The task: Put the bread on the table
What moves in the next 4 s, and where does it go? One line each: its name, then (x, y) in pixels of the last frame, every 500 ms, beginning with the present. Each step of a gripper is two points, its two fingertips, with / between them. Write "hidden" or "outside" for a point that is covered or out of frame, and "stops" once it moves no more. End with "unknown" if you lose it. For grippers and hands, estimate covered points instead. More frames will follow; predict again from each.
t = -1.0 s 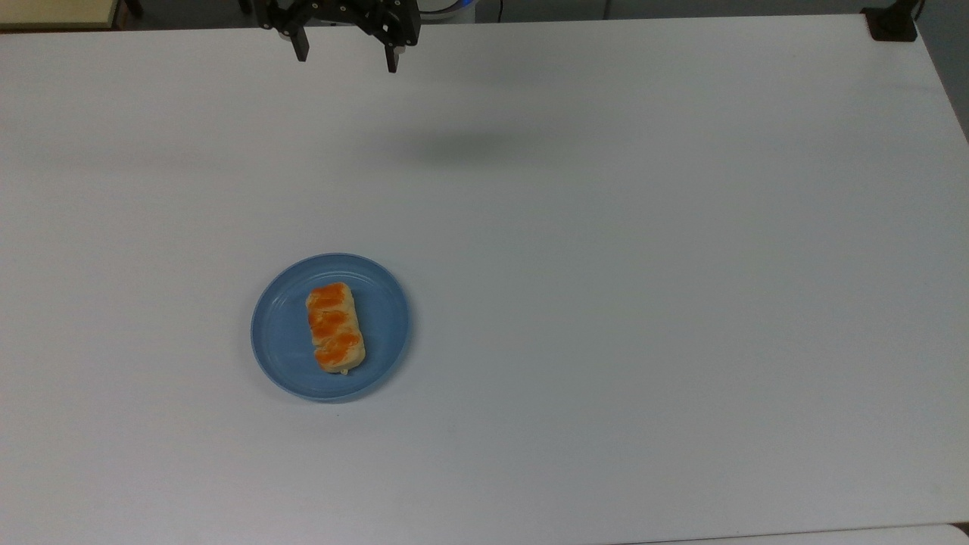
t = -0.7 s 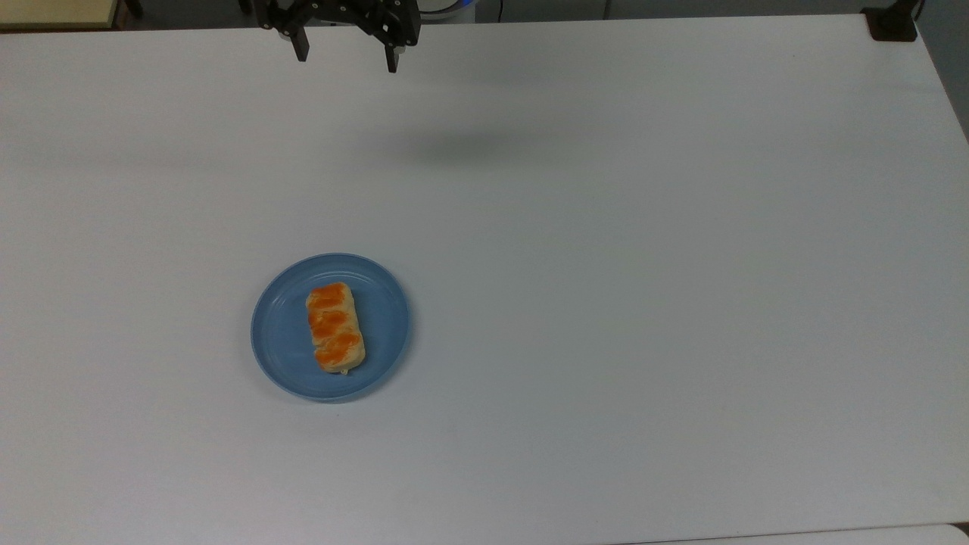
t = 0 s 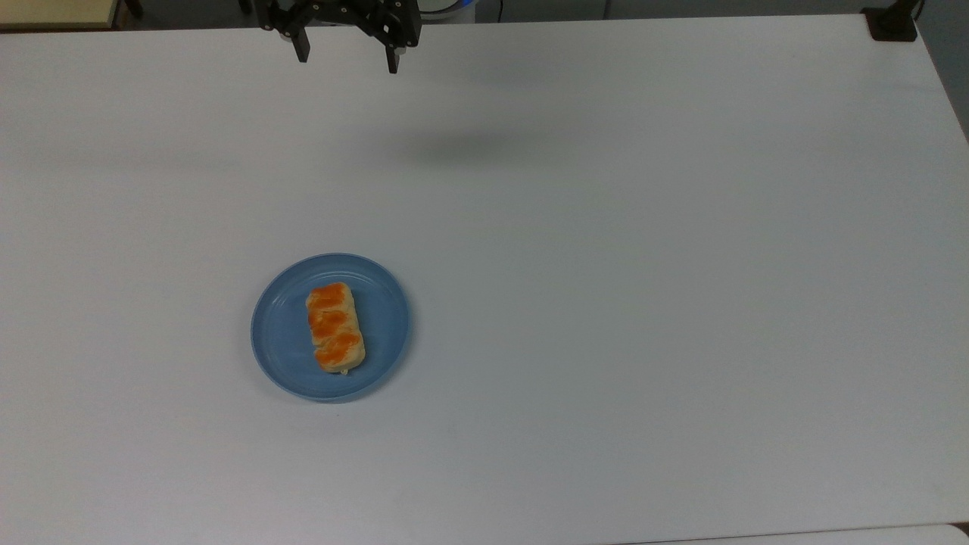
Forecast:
golden toasted bread: (336, 327) (336, 327) (336, 327) (337, 329) (337, 333) (402, 300) (512, 260) (528, 260) (528, 260)
black robot gripper: (304, 62)/(394, 73) (284, 100)/(374, 107) (258, 212)/(346, 215) (290, 300)/(363, 300) (310, 332)/(360, 328) (381, 300)/(422, 297) (488, 269)/(535, 260) (494, 262)/(565, 256) (450, 197)/(530, 198)

